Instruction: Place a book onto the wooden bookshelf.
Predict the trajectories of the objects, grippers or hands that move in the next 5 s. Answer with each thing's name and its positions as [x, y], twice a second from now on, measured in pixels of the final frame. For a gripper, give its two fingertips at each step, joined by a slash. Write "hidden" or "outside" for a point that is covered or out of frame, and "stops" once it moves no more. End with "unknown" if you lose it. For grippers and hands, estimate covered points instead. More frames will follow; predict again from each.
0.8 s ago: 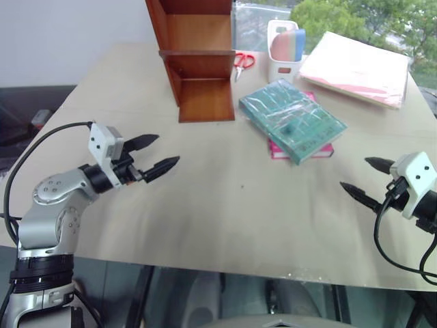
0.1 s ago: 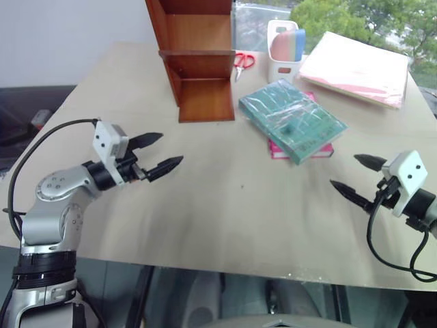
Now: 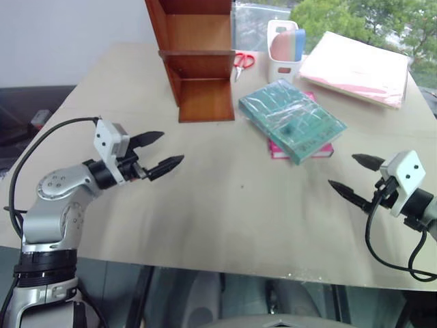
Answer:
teal plastic-wrapped book: [293, 121] [293, 121] [293, 121] [294, 119] [293, 116] [324, 75] [316, 33] [280, 12] [288, 5] [223, 19] [199, 25]
left gripper: [165, 133]/[184, 156] [215, 128]/[225, 141] [262, 135]/[272, 120] [268, 130]/[273, 120] [267, 124]/[270, 117] [290, 92]/[295, 91] outside outside outside [205, 20]/[208, 8] [209, 23]/[213, 7]
right gripper: [352, 155]/[328, 180] [336, 150]/[312, 176] [320, 143]/[295, 172] [322, 141]/[295, 169] [323, 140]/[296, 169] [339, 138]/[309, 166] [345, 129]/[313, 156] [338, 121]/[308, 149] [336, 120]/[306, 148] [336, 114]/[307, 143] [342, 90]/[308, 122]

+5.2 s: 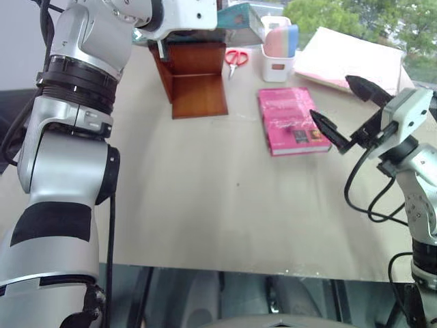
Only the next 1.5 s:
teal plastic-wrapped book: [200, 25] [214, 36] stops
left gripper: [212, 24]/[216, 7] [205, 34]/[210, 5] [192, 99]/[206, 97] [184, 137]/[203, 152]
right gripper: [345, 77]/[309, 110] [344, 79]/[308, 113] [341, 116]/[311, 144] [339, 137]/[313, 162]

